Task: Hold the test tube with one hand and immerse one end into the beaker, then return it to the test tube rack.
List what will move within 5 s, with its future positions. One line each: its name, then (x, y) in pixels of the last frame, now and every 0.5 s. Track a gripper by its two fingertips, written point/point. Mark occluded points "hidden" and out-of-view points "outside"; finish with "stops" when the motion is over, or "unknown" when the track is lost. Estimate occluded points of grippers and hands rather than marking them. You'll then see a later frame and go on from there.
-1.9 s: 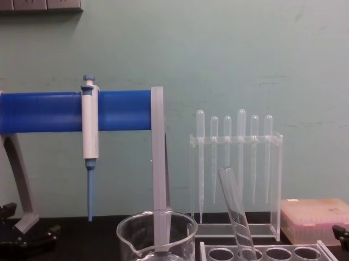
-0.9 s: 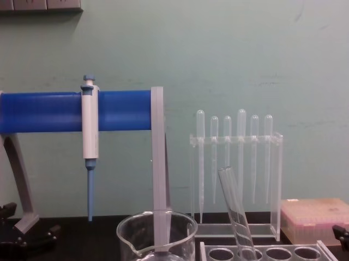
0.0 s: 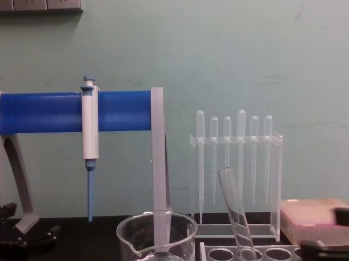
glass test tube: (241, 229) (241, 229) (241, 229) (242, 227) (246, 216) (255, 169) stops
robot's right gripper: (311, 253)/(344, 217) (230, 236)/(256, 207) (212, 220)/(234, 199) (221, 205)/(230, 196) (224, 185)/(231, 180) (238, 126)/(245, 123) stops

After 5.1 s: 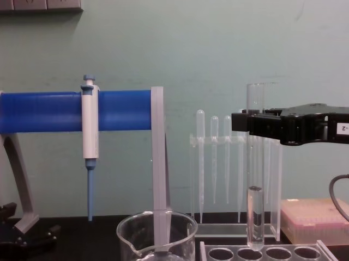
glass test tube: (255, 167) (255, 167) (255, 167) (255, 166) (245, 156) (198, 127) (163, 178) (158, 209) (159, 224) stops
robot's right gripper: (238, 124)/(246, 120) (238, 124)/(245, 120) (238, 124)/(245, 120) (238, 124)/(245, 120) (236, 118)/(244, 115) (168, 77)/(177, 74) (138, 132)/(146, 127) (140, 188)/(148, 182) stops

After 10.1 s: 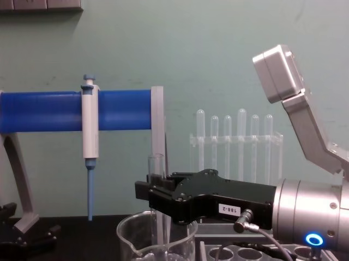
glass test tube: (159, 223) (159, 223) (159, 223) (159, 223) (159, 223) (159, 223) (159, 223) (159, 223) (182, 185) (205, 146) (228, 107)
robot's right gripper: (141, 190)/(149, 183) (141, 190)/(149, 183) (141, 190)/(149, 183) (141, 190)/(149, 183) (141, 190)/(149, 183) (141, 190)/(149, 183) (141, 190)/(149, 183) (141, 190)/(149, 184) (140, 184)/(148, 178) (139, 86)/(149, 81) (214, 65)/(223, 62)

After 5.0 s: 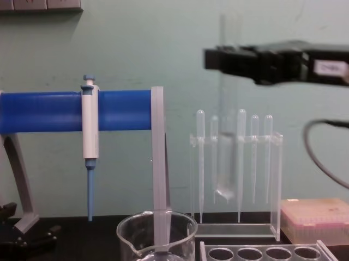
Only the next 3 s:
glass test tube: (228, 107) (259, 165) (257, 196) (248, 212) (242, 224) (239, 232) (238, 232)
robot's right gripper: (214, 65)/(223, 62) (246, 129)/(254, 124) (239, 154)/(247, 149) (228, 183)/(236, 176) (225, 206)/(233, 198) (254, 227)/(277, 204) outside

